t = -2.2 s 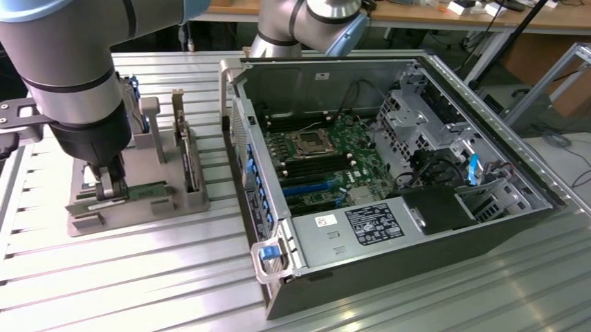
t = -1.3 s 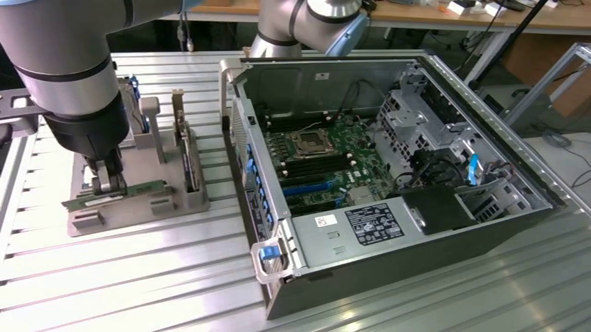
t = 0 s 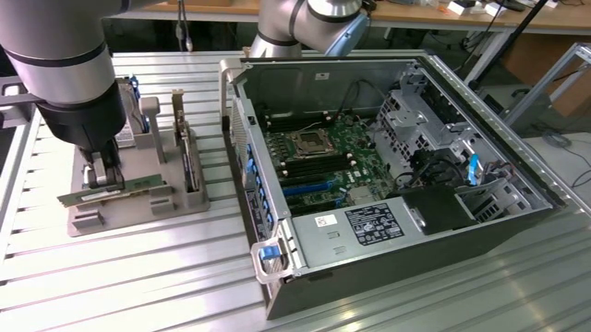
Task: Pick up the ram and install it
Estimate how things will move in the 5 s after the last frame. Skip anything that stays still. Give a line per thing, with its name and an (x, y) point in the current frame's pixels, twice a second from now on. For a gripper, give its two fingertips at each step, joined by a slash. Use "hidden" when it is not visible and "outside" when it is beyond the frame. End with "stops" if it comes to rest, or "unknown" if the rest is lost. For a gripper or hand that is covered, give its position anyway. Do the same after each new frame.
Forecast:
green RAM stick: (111, 191) (109, 188) (108, 186) (106, 183) (105, 180) (104, 178) (103, 176) (102, 174) (100, 171) (99, 168) (96, 164)
gripper: (115, 183)/(115, 185) (114, 180)/(114, 182) (113, 178)/(113, 180) (112, 177)/(112, 178) (111, 174)/(111, 175) (109, 170)/(109, 172) (108, 168)/(108, 170) (107, 166)/(107, 168) (106, 163)/(106, 164) (104, 160)/(104, 162) (102, 156)/(102, 157)

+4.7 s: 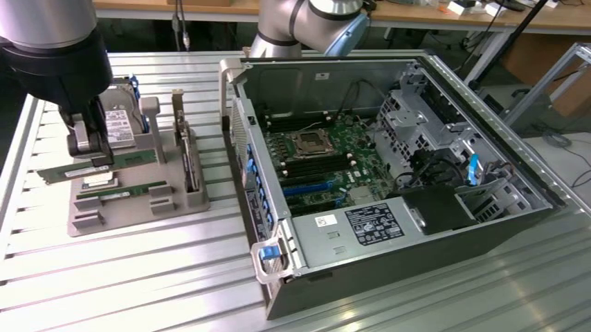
green RAM stick: (98, 167) (95, 163) (93, 159) (92, 156) (91, 154) (89, 152) (88, 149) (87, 145) (85, 142) (84, 139) (82, 134)
gripper: (103, 158)/(103, 160) (101, 153)/(101, 155) (100, 150)/(100, 152) (99, 148)/(99, 150) (98, 146)/(98, 147) (97, 143)/(97, 145) (96, 140)/(96, 141) (95, 137)/(95, 139) (94, 134)/(94, 135) (92, 129)/(92, 131) (91, 125)/(91, 127)

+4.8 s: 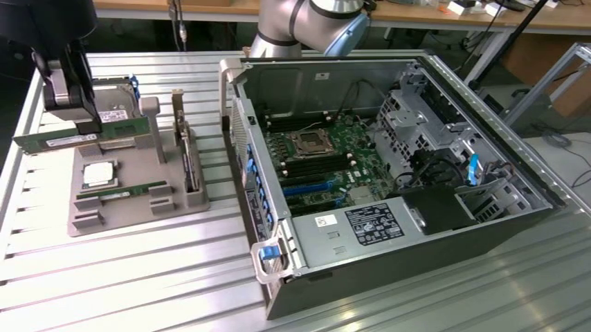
green RAM stick: (83, 136) (80, 131) (78, 126) (76, 121) (76, 119) (77, 117) (85, 117) (102, 116) (118, 114) (132, 113) (145, 113)
gripper: (91, 126)/(91, 128) (89, 121)/(90, 123) (87, 115)/(87, 117) (86, 111)/(86, 113) (85, 108)/(85, 110) (88, 108)/(88, 110) (95, 107)/(96, 109) (116, 106)/(116, 108) (131, 105)/(132, 107) (147, 104)/(147, 106) (155, 103)/(155, 105)

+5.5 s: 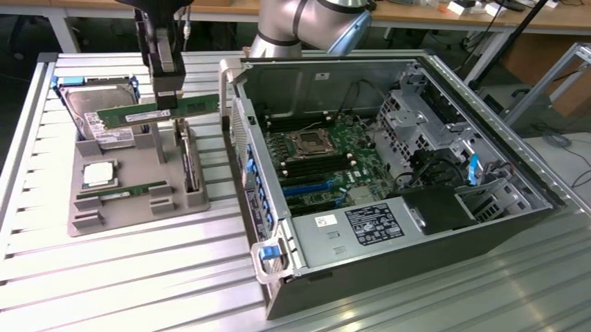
green RAM stick: (159, 112) (168, 111) (178, 110) (187, 110) (197, 109) (204, 109) (209, 108) (215, 108) (225, 107) (234, 107) (244, 106)
gripper: (166, 103)/(166, 104) (173, 102)/(174, 104) (181, 102)/(182, 103) (194, 101)/(195, 102) (203, 100)/(203, 102) (208, 100)/(209, 101) (215, 99)/(215, 101) (224, 99)/(224, 100) (231, 98)/(232, 100) (241, 98)/(241, 99) (248, 97)/(249, 99)

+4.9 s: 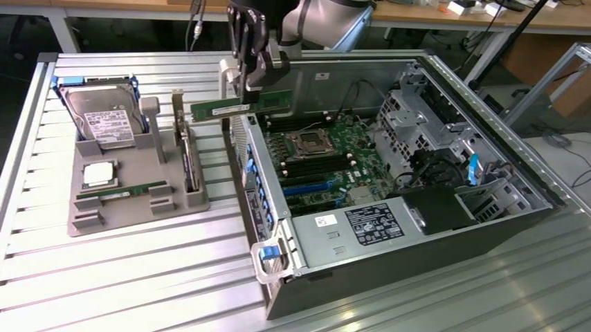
green RAM stick: (242, 106) (251, 105) (260, 105) (266, 105) (271, 104) (276, 103) (284, 103) (291, 103) (298, 102) (305, 102) (311, 101)
gripper: (247, 97)/(248, 99) (256, 97)/(257, 98) (265, 96)/(266, 98) (271, 96)/(272, 97) (276, 95)/(277, 97) (281, 95)/(282, 96) (289, 94)/(290, 96) (295, 94)/(296, 96) (305, 93)/(306, 95) (312, 93)/(313, 94) (317, 93)/(318, 94)

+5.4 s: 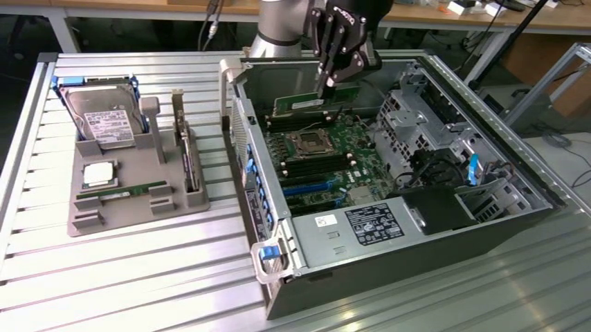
green RAM stick: (317, 101) (323, 100) (330, 100) (336, 100) (345, 99) (353, 98) (359, 98) (365, 97) (371, 95) (376, 91) (380, 89)
gripper: (322, 92)/(323, 94) (328, 92)/(329, 93) (334, 92)/(335, 93) (342, 91)/(343, 93) (350, 91)/(352, 92) (357, 90)/(358, 92) (365, 90)/(366, 91) (371, 90)/(372, 91) (378, 89)/(379, 90) (382, 81)/(383, 82) (382, 81)/(383, 82)

